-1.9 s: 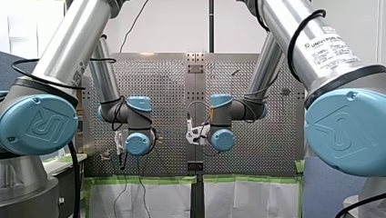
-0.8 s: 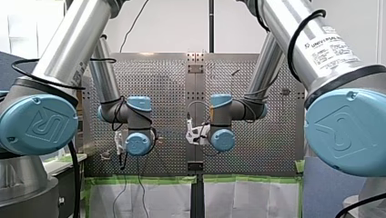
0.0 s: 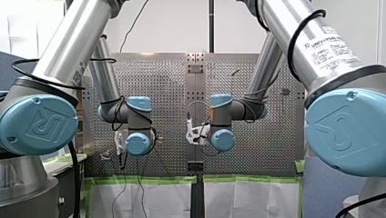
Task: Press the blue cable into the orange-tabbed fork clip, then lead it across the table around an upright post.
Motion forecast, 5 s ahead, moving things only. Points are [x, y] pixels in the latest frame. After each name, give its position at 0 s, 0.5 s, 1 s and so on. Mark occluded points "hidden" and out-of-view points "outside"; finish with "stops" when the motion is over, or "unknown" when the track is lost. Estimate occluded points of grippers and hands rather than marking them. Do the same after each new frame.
robot's left gripper: [152, 133] [152, 133] [152, 133] [152, 133] [152, 133] [151, 133] [151, 135] [151, 135] [151, 135] [149, 134] [140, 134]
robot's right gripper: [207, 128] [207, 128] [207, 128] [207, 128] [207, 128] [207, 128] [207, 128] [201, 132] [197, 139] [203, 132] [202, 132]

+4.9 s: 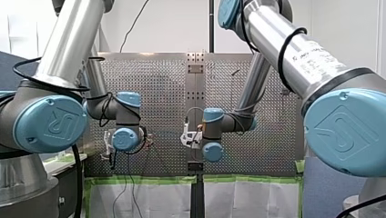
robot's left gripper: [142, 133] [139, 134] [139, 139] [141, 145] [137, 156] [137, 155] [135, 152] [135, 149] [136, 146] stops
robot's right gripper: [202, 131] [202, 135] [205, 141] [203, 143] [199, 149] [197, 149] [196, 155] [197, 152] [199, 147] [203, 141] [204, 142]

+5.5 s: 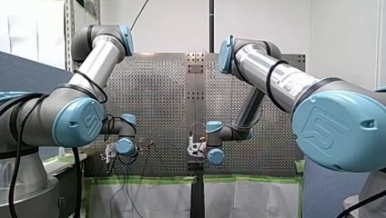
robot's left gripper: [135, 152] [137, 149] [141, 151] [144, 150] [142, 147] [143, 147] [143, 147] [144, 148] [149, 148] [159, 142] [162, 147]

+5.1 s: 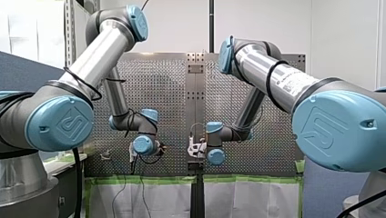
blue cable: [144, 176] [144, 176] [144, 176] [144, 176] [144, 176] [144, 176] [144, 175] [144, 175] [145, 174] [145, 170] [145, 164]
robot's left gripper: [161, 149] [158, 146] [159, 142] [161, 150] [162, 147] [163, 142] [165, 143] [164, 143] [164, 143] [167, 132] [170, 122]
robot's right gripper: [204, 143] [204, 143] [204, 144] [204, 144] [204, 144] [205, 144] [205, 145] [206, 145] [206, 145] [205, 131] [205, 118]

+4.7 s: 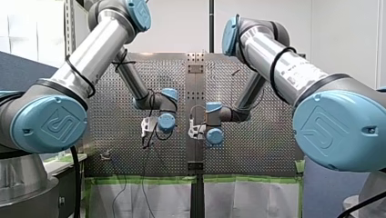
blue cable: [145, 168] [145, 161] [146, 155] [147, 150] [149, 146] [150, 142] [152, 139] [154, 137] [156, 134] [159, 133] [161, 133]
robot's left gripper: [167, 127] [170, 119] [172, 105] [173, 89] [175, 79] [179, 71] [185, 60] [192, 59] [198, 52] [209, 60] [213, 57]
robot's right gripper: [206, 127] [205, 113] [206, 95] [208, 77] [212, 62] [219, 59] [230, 51] [241, 48] [250, 49] [258, 50] [263, 55]

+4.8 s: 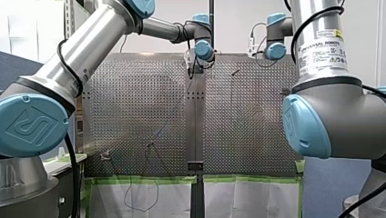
blue cable: [160, 132] [162, 134] [162, 135] [163, 137] [163, 138] [163, 139] [164, 139] [166, 138] [169, 136] [172, 134] [178, 131]
robot's left gripper: [211, 56] [217, 65] [219, 69] [220, 75] [220, 79] [219, 83] [220, 84] [218, 87] stops
robot's right gripper: [265, 52] [259, 56] [262, 58] [262, 68] [261, 79] [261, 88] [261, 90] [259, 96] [261, 105] [267, 118] [270, 132]

